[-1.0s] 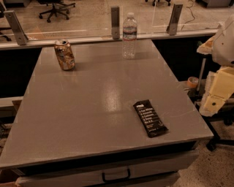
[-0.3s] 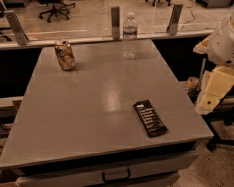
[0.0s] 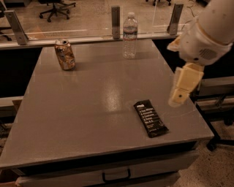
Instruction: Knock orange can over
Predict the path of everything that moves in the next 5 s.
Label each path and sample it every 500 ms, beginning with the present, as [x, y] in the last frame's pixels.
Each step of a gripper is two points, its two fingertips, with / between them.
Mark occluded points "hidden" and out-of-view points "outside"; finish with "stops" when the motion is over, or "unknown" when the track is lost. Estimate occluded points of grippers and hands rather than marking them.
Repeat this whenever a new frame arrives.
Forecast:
orange soda can: [65, 55] [65, 55] [65, 55] [65, 55] [65, 55] [65, 55] [65, 55] [65, 55] [67, 54] [75, 53] [83, 51]
robot gripper: [174, 104]/[173, 96] [138, 93]/[137, 86] [129, 94]/[129, 87] [111, 90]/[111, 83] [80, 75]/[81, 68] [61, 64]/[64, 57] [49, 59]/[53, 52] [49, 58]/[53, 52] [53, 55]/[56, 51] [62, 55]/[65, 50] [71, 55]/[73, 50]

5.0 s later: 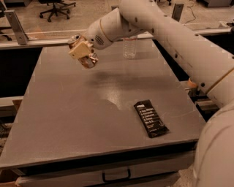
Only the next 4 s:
orange soda can: [83, 51] [90, 66] [94, 76] [93, 80] [93, 83] stops
robot gripper: [71, 55]/[73, 50] [78, 72]/[79, 65] [83, 83]/[84, 75] [82, 89]/[82, 80] [83, 96]/[82, 83] [84, 97]/[83, 84] [93, 97]/[91, 84] [114, 92]/[113, 81] [156, 77]/[155, 71]

